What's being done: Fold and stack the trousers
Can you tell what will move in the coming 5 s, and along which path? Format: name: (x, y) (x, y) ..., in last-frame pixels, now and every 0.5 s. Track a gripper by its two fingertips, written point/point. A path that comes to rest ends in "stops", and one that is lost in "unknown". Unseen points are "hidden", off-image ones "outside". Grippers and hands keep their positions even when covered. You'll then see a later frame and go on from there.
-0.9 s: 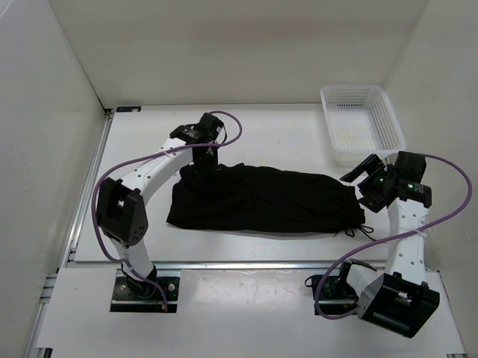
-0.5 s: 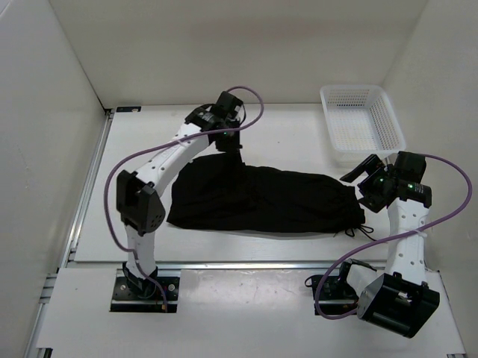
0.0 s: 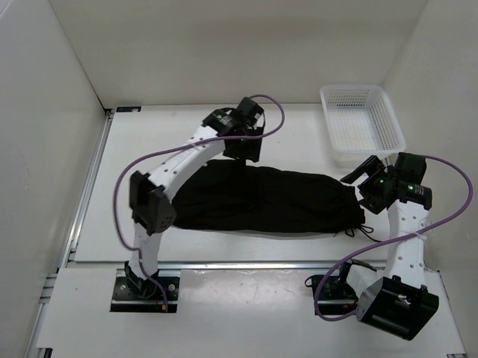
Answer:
black drawstring trousers: (261, 199) (261, 199) (261, 198) (261, 197) (262, 199) (261, 199) (261, 199) (261, 199) (244, 195) (210, 185) (238, 193)
robot's left gripper: (238, 158)/(255, 160) (228, 179)/(241, 181) (236, 201)/(257, 210) (242, 199)/(242, 199) (239, 194)/(240, 195) (227, 181)/(250, 189) (172, 190)/(195, 185) (175, 205)/(193, 198) (163, 187)/(164, 187) (165, 151)/(165, 151) (242, 171)/(250, 171)

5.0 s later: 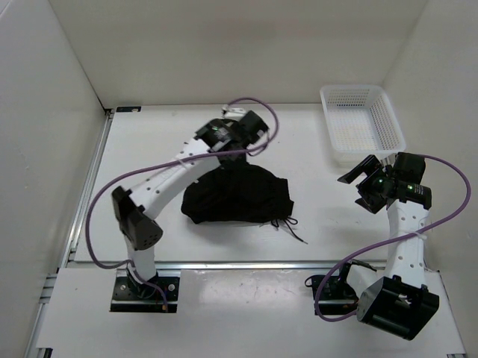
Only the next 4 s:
black drawstring trousers: (238, 192) (243, 195) (243, 194) (243, 193) (245, 188) (246, 192) (247, 198) stops
robot's left gripper: (233, 165)/(233, 165) (245, 169)/(263, 170) (216, 171)/(229, 170) (211, 167)/(225, 166) (210, 169)/(224, 168) (213, 182)/(213, 182) (215, 208)/(215, 208) (229, 150)/(229, 150) (219, 176)/(219, 176)
robot's right gripper: (340, 179)/(356, 199) (338, 181)/(352, 198) (284, 185)/(299, 191) (280, 191)/(280, 191) (285, 164)/(285, 164) (289, 170)/(290, 170) (276, 213)/(276, 213) (273, 165)/(273, 165) (285, 181)/(285, 181)

